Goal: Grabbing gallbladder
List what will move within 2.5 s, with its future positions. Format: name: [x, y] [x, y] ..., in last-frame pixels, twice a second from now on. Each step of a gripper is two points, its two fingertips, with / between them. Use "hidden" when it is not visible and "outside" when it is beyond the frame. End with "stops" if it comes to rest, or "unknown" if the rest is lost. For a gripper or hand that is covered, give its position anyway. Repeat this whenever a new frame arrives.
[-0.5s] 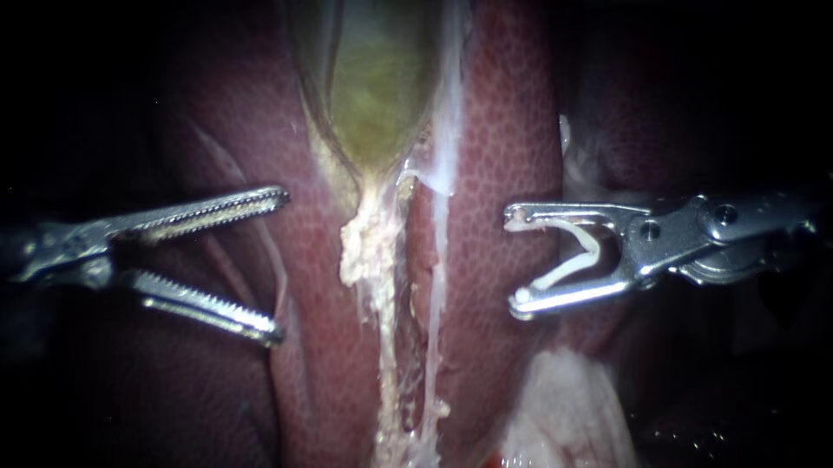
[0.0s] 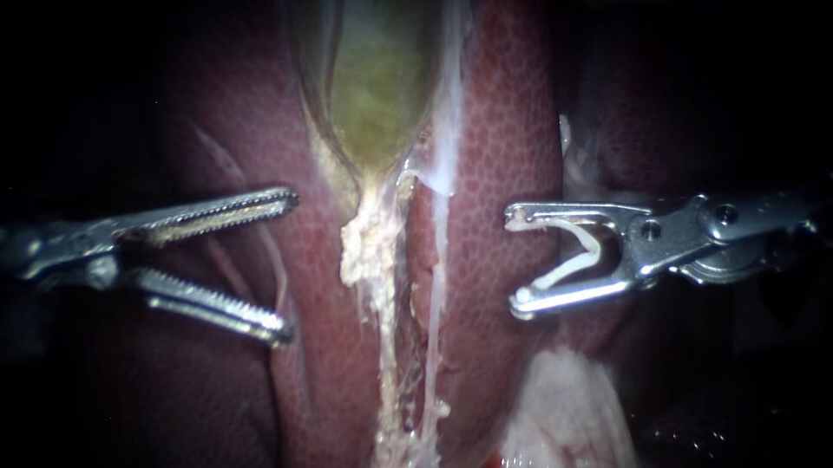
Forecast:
left gripper: [295, 198]/[290, 337] [328, 192]/[328, 320] [363, 204]/[374, 307] [377, 225]/[379, 235] [361, 226]/[362, 238] [295, 192]/[297, 203]

